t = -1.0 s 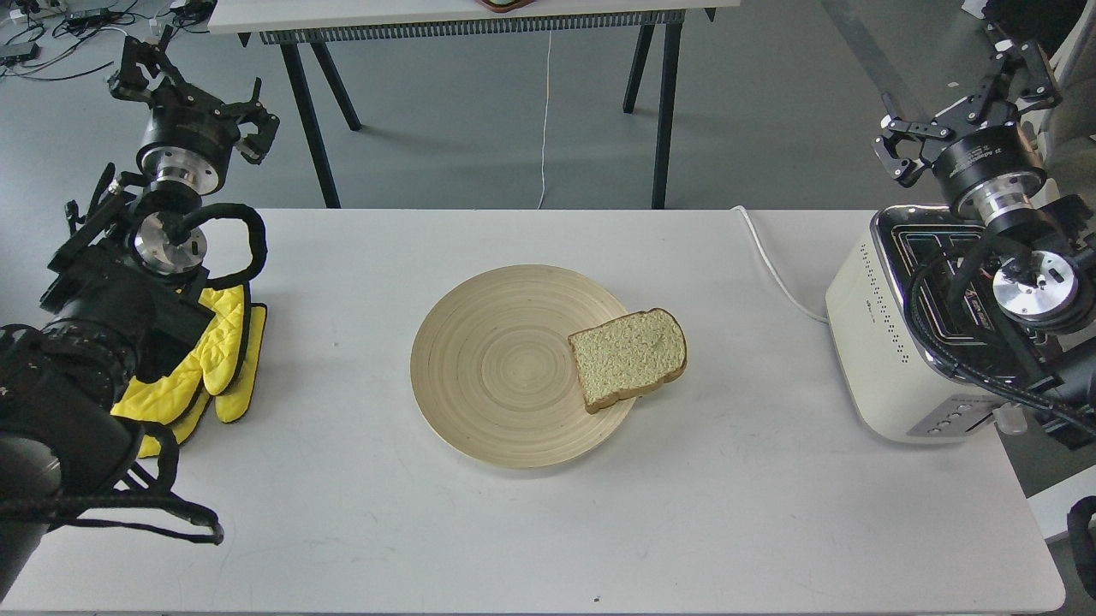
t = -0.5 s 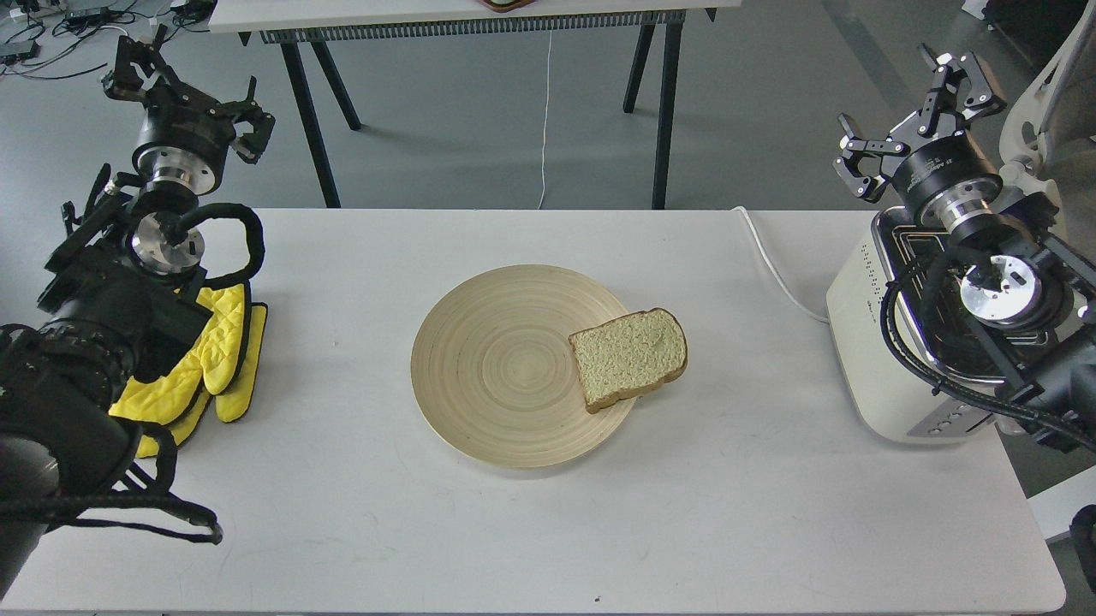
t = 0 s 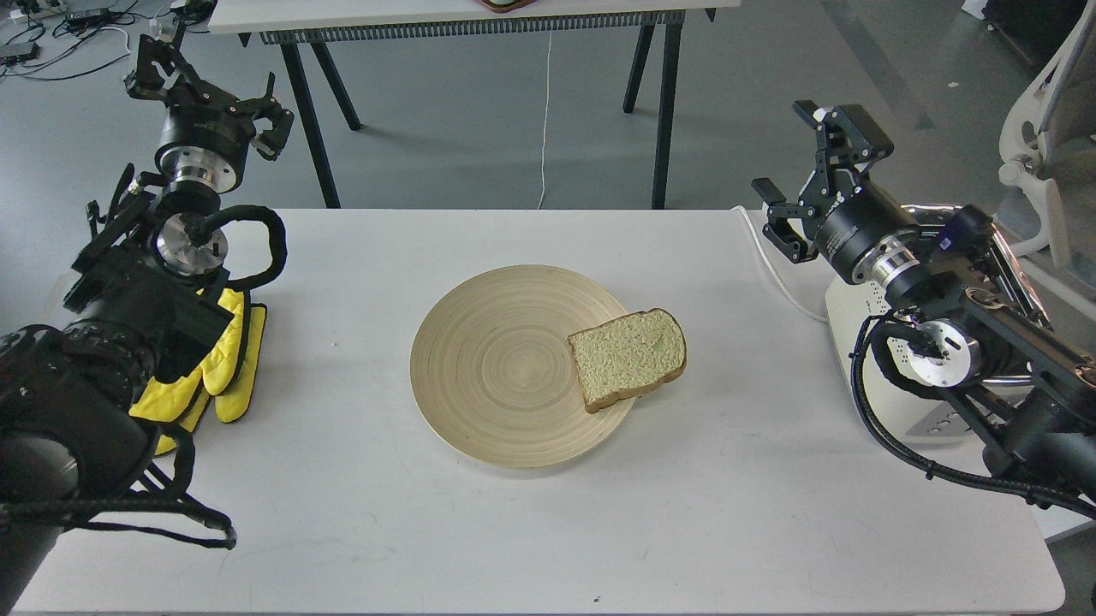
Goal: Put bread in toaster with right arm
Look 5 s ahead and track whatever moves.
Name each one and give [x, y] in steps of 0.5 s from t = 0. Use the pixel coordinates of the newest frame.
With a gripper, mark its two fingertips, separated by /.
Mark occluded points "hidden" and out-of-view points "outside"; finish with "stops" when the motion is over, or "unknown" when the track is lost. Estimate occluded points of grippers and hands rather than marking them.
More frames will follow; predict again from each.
slice of bread: [627, 358] [627, 358] [625, 358] [622, 346] [673, 257] [891, 189] [994, 250] [989, 257] [976, 258] [944, 287] [944, 287]
robot's right gripper: [803, 96]/[762, 167] [695, 253]/[702, 304] [661, 301]/[676, 339] [642, 333]/[644, 336] [698, 225]/[700, 228] [958, 144]/[963, 146] [1027, 209]/[1033, 210] [1022, 213]/[1028, 214] [974, 222]/[1014, 233] [911, 120]/[949, 154] outside/[848, 46]

